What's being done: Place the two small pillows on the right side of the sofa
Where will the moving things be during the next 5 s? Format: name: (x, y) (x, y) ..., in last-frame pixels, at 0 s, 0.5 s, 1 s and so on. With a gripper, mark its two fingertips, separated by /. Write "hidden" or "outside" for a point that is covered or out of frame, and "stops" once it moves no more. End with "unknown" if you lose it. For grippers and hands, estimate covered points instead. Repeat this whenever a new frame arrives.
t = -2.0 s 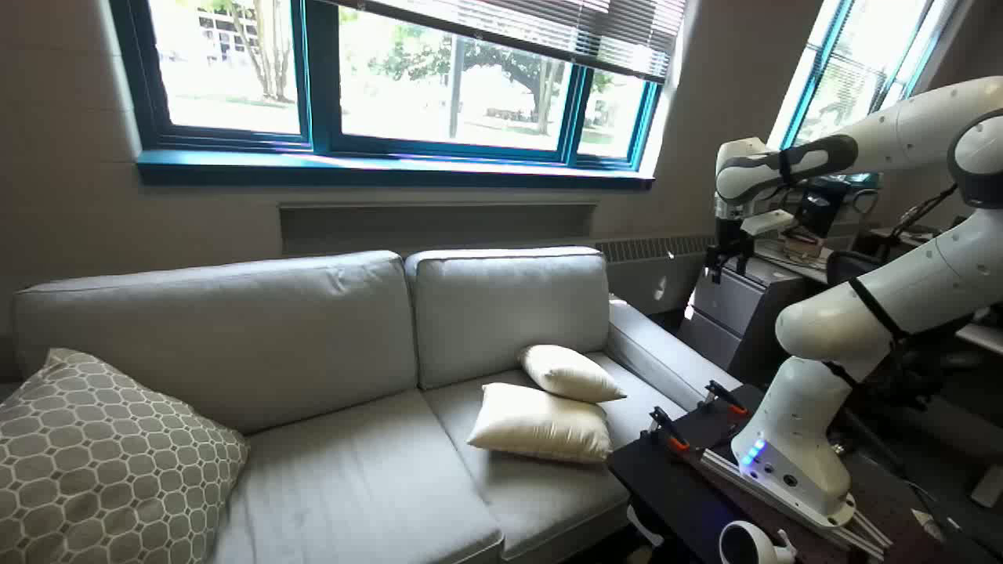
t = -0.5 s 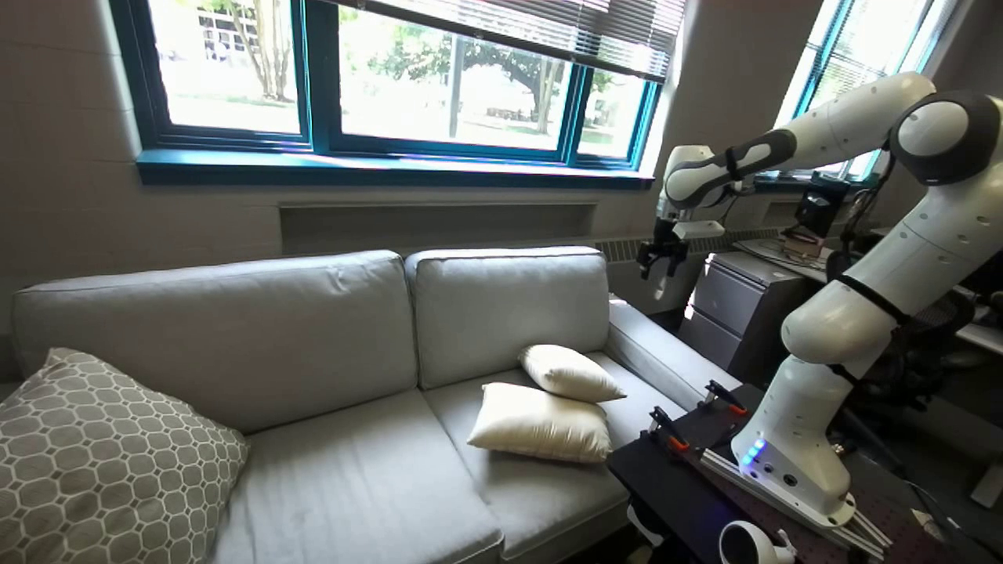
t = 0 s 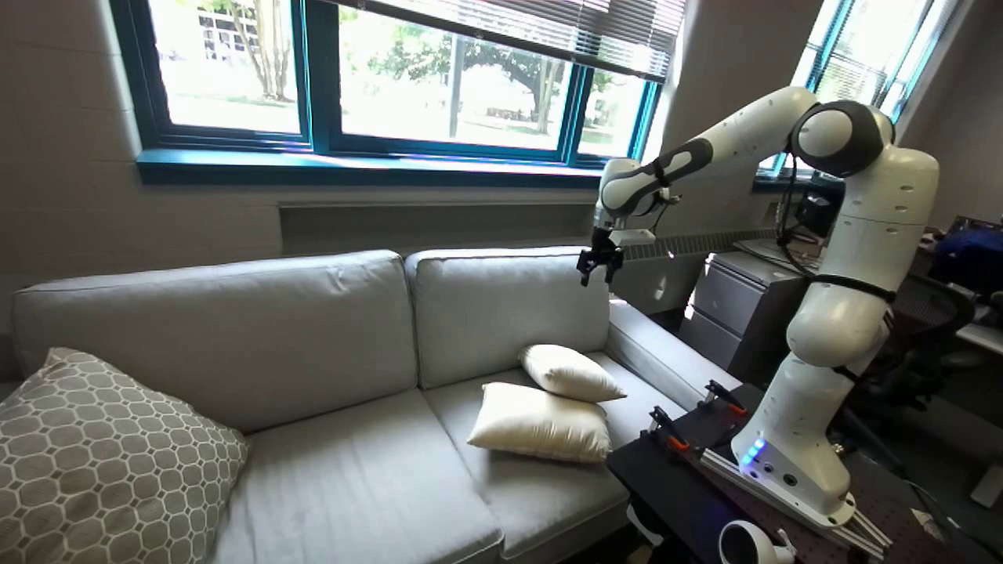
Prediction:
gripper: (608, 282)/(586, 285) (603, 283)/(581, 285) (581, 303)/(558, 302) (552, 336)/(529, 336) (554, 368)/(529, 372) (570, 373)/(545, 381) (560, 359)/(536, 369) (557, 357)/(533, 368) (572, 357)/(548, 367) (575, 370)/(552, 381) (578, 375)/(567, 380)

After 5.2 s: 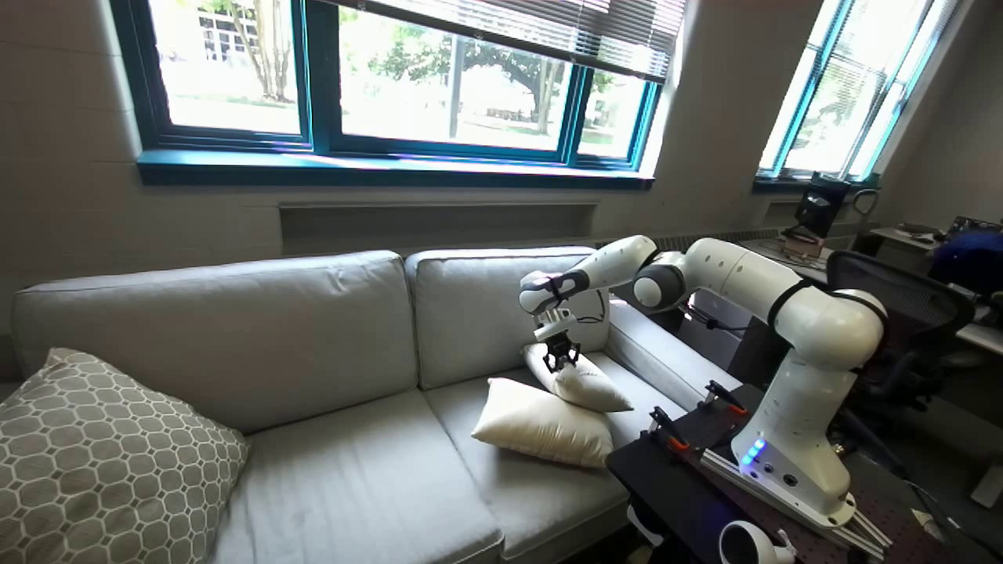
small plain cream pillow: (577, 379) (583, 372) (589, 365) (605, 360) (635, 356) (624, 344) (611, 339) (607, 352) (619, 363) (628, 365) (637, 366)
gripper: (576, 375)/(570, 377) (582, 356)/(580, 356) (606, 351)/(604, 351) (631, 351)/(629, 350) (649, 343)/(647, 342) (638, 331)/(636, 330) (626, 323)/(624, 322) (628, 340)/(626, 339) (651, 361)/(650, 360) (665, 361)/(657, 357) (672, 350)/(652, 340)

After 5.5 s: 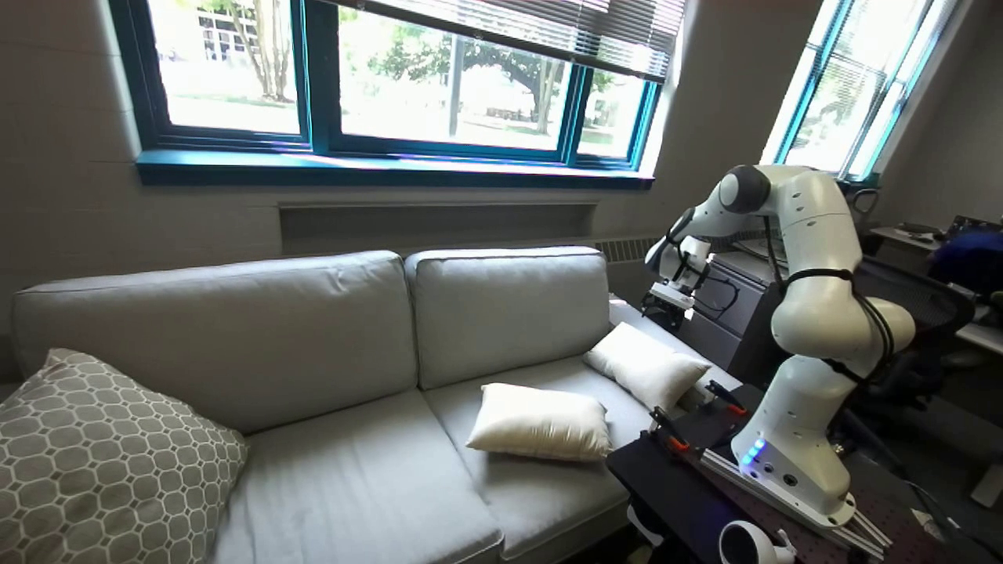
gripper: (668, 328)/(645, 317) (651, 312)/(627, 303) (596, 316)/(571, 310) (551, 335)/(525, 333) (547, 338)/(521, 337) (537, 346)/(512, 346) (515, 393)/(492, 399) (514, 407)/(492, 417) (506, 409)/(486, 424) (510, 431)/(492, 450) (542, 406)/(524, 425)

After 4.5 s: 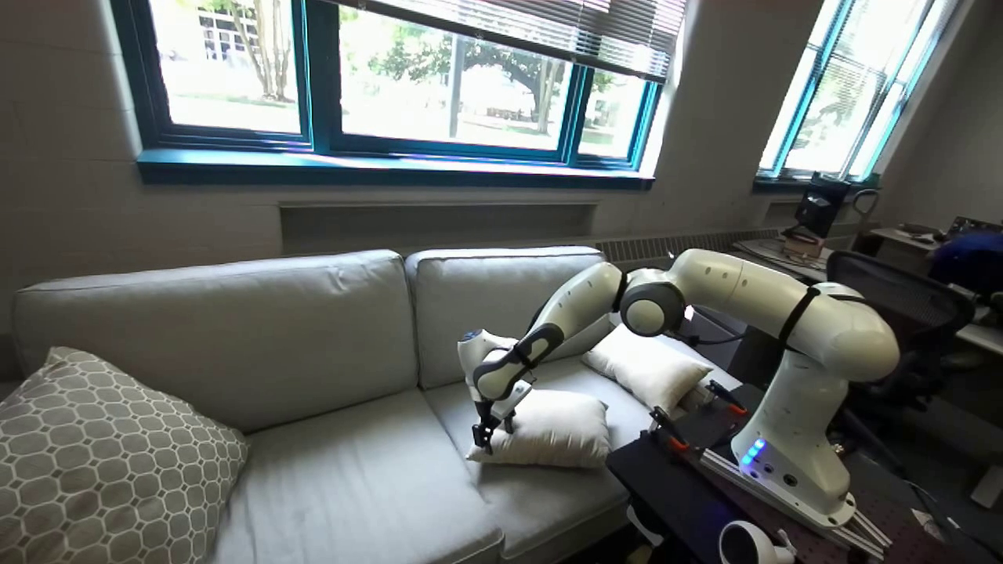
small cream pillow with patterned side: (541, 429) (553, 419) (570, 412) (583, 406) (591, 397) (596, 385) (595, 380) (581, 384) (570, 389) stops
gripper: (509, 431)/(491, 450) (540, 406)/(522, 426) (559, 405)/(545, 416) (557, 398)/(556, 399) (564, 377)/(564, 377) (570, 347)/(570, 347) (589, 326)/(589, 326) (561, 295)/(561, 295) (541, 293)/(536, 291) (545, 298)/(533, 292) (535, 327)/(511, 321)

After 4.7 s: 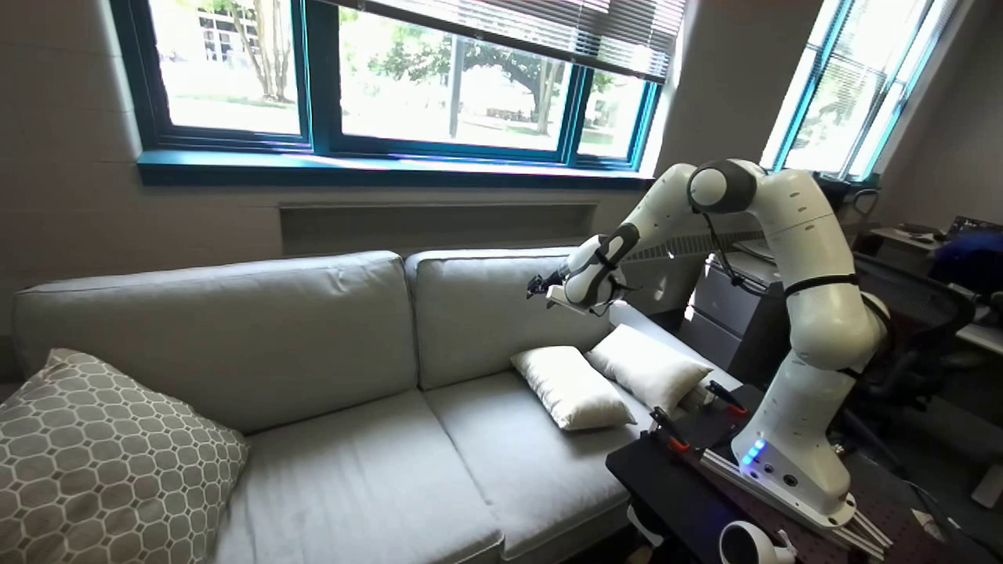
gripper: (546, 305)/(528, 297) (525, 350)/(499, 348) (532, 373)/(507, 381) (527, 385)/(504, 399) (520, 381)/(498, 395) (549, 387)/(529, 404) (567, 401)/(549, 421) (576, 398)/(559, 417) (586, 390)/(578, 400) (583, 399)/(581, 401) (560, 394)/(558, 394)

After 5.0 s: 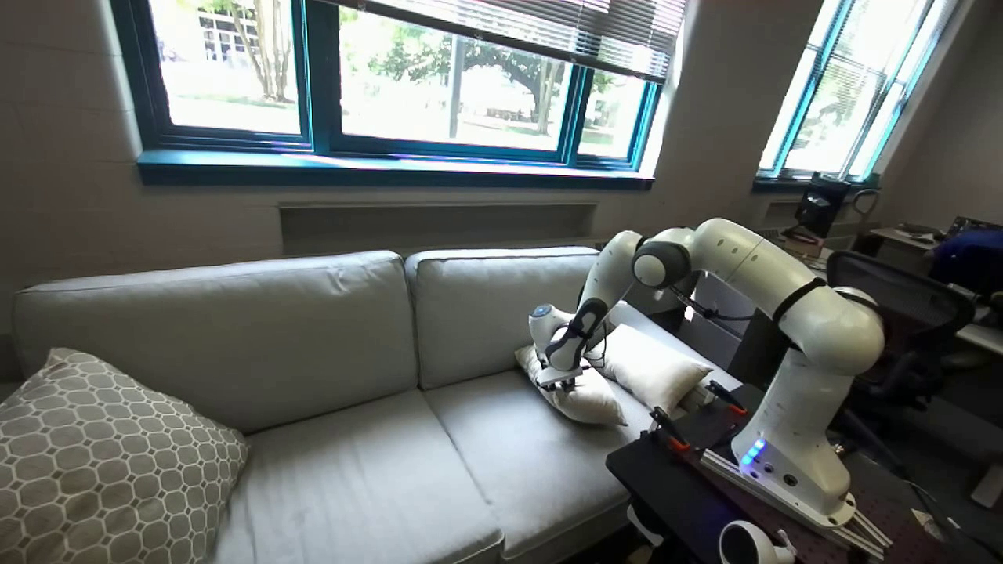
small cream pillow with patterned side: (570, 385) (580, 379) (603, 368) (614, 363) (612, 361) (594, 360) (603, 364) stops
gripper: (560, 394)/(558, 394) (577, 377)/(574, 377) (626, 370)/(624, 369) (651, 364)/(649, 362) (649, 355)/(647, 353) (612, 350)/(610, 349) (629, 362)/(627, 360) (656, 377)/(654, 375) (649, 375)/(647, 373) (660, 377)/(646, 368) (667, 360)/(646, 347)

